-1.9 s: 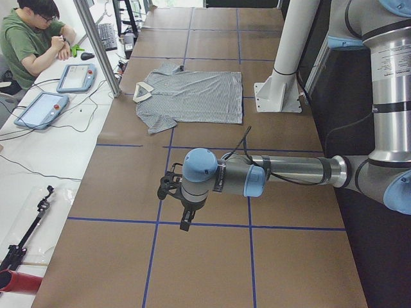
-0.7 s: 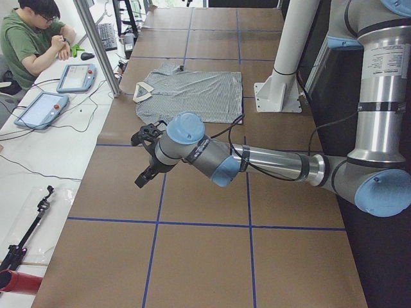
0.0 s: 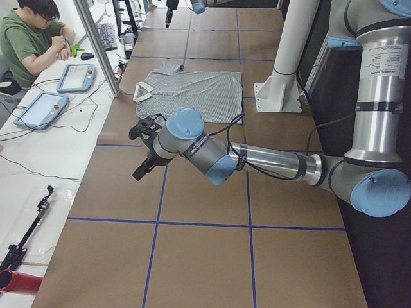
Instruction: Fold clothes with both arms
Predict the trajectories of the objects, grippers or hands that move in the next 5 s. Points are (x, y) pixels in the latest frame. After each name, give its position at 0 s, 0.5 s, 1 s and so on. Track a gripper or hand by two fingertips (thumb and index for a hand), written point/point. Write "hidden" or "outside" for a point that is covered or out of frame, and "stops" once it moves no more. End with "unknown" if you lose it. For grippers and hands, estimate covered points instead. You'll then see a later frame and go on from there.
robot's right gripper: (166, 30)/(166, 25) (161, 49)/(162, 45) (163, 59)/(163, 56) (165, 62)/(165, 59) (165, 63)/(166, 60) (166, 64)/(166, 61) (165, 64)/(166, 61) (165, 64)/(165, 61) (165, 63)/(165, 63) (163, 61)/(163, 61) (163, 72)/(163, 72)

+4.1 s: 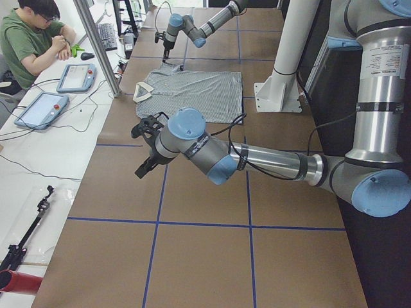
robot's left gripper: (141, 174)/(159, 158) (141, 174)/(159, 158) (141, 175)/(159, 159) (142, 175)/(160, 159) (142, 175)/(160, 159) (142, 175)/(160, 159) (142, 175)/(160, 159) (142, 175)/(160, 159) (141, 174)/(159, 158) (136, 156)/(151, 139) (137, 130)/(148, 115)
robot's right gripper: (164, 62)/(164, 62) (164, 62)/(164, 62) (162, 75)/(162, 75) (162, 79)/(162, 79) (161, 80)/(161, 80) (162, 81)/(162, 81) (164, 84)/(164, 84) (162, 84)/(164, 79) (156, 74)/(158, 65) (157, 51)/(156, 44) (160, 26)/(158, 20)

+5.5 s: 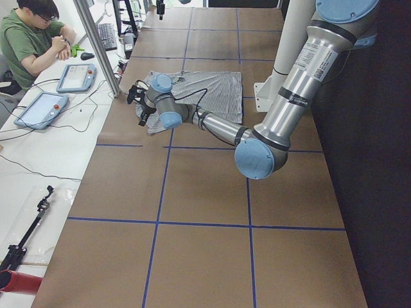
hand on the left: (63, 37)/(66, 40) (64, 37)/(67, 41) (65, 38)/(69, 42) (70, 41)/(73, 45) (71, 42)/(74, 46) (69, 40)/(72, 45) (66, 39)/(69, 43) (65, 38)/(67, 42) (65, 37)/(67, 42) (65, 37)/(68, 41) (68, 36)/(71, 41)
robot's left gripper: (141, 125)/(145, 112) (143, 129)/(146, 119) (146, 134)/(149, 125) (150, 135)/(152, 126) (150, 133)/(152, 127) (151, 126)/(151, 126) (155, 112)/(155, 111) (160, 96)/(160, 96) (160, 95)/(160, 92) (169, 94)/(171, 83) (190, 90)/(193, 77)
robot's right gripper: (161, 21)/(159, 15) (162, 21)/(159, 16) (162, 21)/(160, 16) (163, 21)/(160, 16) (163, 21)/(160, 16) (163, 21)/(160, 16) (163, 21)/(160, 16) (163, 22)/(161, 16) (163, 22)/(160, 16) (168, 25)/(166, 21) (196, 35)/(196, 33)

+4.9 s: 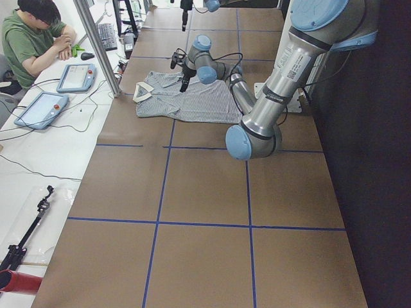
robot's left gripper: (183, 91)/(186, 79) (212, 96)/(215, 83) (240, 108)/(239, 95) (245, 120)/(243, 111) (244, 123)/(243, 116) (242, 124)/(241, 118) (241, 125)/(240, 119) (241, 124)/(240, 119) (240, 124)/(240, 121) (240, 122)/(240, 121) (240, 119)/(240, 119)
robot's right gripper: (186, 33)/(186, 30) (222, 48)/(223, 45) (236, 58)/(236, 54) (236, 59)/(237, 54) (236, 59)/(237, 54) (235, 59)/(236, 54) (235, 59)/(236, 54) (235, 59)/(236, 54) (235, 60)/(236, 55) (235, 60)/(236, 56) (236, 67)/(237, 64)

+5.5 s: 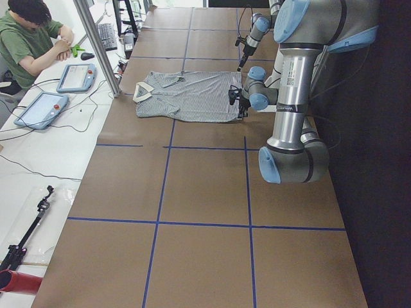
striped polo shirt: (190, 97) (190, 97) (190, 97) (190, 97) (194, 94) (197, 90) (197, 90) (191, 92) (186, 94) stops
robot's left gripper: (239, 118)/(239, 117) (239, 117)/(239, 117) (239, 118)/(239, 117) (239, 117)/(239, 117) (240, 109)/(240, 109) (248, 80)/(248, 79) (232, 77)/(232, 77) (200, 82)/(200, 82) (174, 90)/(174, 90) (159, 104)/(159, 104) (157, 112)/(158, 111)
robot's right gripper: (238, 71)/(240, 68) (239, 75)/(240, 72) (239, 76)/(240, 74) (238, 74)/(238, 74) (237, 67)/(237, 67) (244, 44)/(244, 44) (234, 40)/(234, 40) (206, 39)/(206, 39) (180, 48)/(181, 48) (168, 62)/(168, 62) (167, 67)/(167, 66)

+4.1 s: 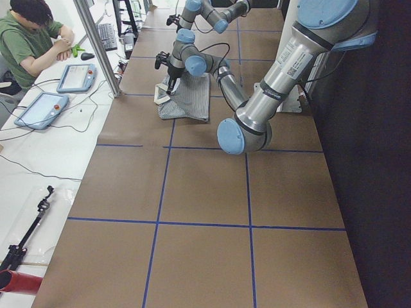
striped polo shirt: (184, 95) (184, 95) (183, 96) (182, 96) (182, 96) (182, 96) (182, 96) (181, 97) (179, 100) (171, 107) (164, 115)
robot's left gripper: (169, 93)/(169, 93) (157, 107)/(157, 107) (157, 113)/(158, 110) (167, 113)/(173, 103) (192, 120)/(194, 110) (201, 122)/(201, 116) (202, 122)/(202, 116) (203, 119)/(203, 118) (184, 126)/(184, 126) (148, 131)/(148, 131) (127, 140)/(128, 139)
robot's right gripper: (176, 52)/(176, 52) (167, 64)/(167, 64) (166, 68)/(168, 66) (164, 65)/(167, 58) (166, 56)/(167, 50) stops

